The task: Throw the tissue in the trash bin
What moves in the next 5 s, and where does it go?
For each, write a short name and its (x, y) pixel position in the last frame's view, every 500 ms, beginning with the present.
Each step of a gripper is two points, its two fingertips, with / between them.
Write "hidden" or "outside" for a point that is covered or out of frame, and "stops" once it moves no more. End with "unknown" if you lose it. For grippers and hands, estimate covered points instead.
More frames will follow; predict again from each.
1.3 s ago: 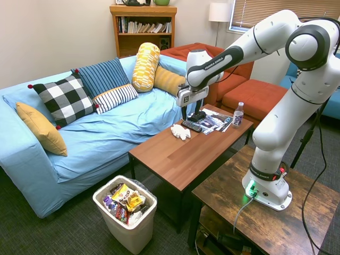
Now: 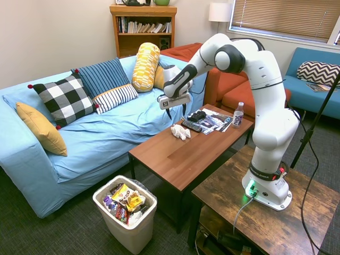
crumpled white tissue: (181, 132) (181, 132) (180, 132) (179, 132) (180, 132) (180, 131) (174, 126) (152, 141) (139, 178) (136, 193) (134, 206)
robot gripper: (172, 120)/(184, 116) (175, 129)/(187, 125) (176, 135)/(187, 132) (175, 136)/(185, 134) (178, 136)/(183, 135) (179, 133)/(180, 133) (173, 127)/(175, 127) (152, 144)/(154, 142) (138, 180)/(139, 178) (134, 190)/(137, 186) (132, 198)/(135, 192)

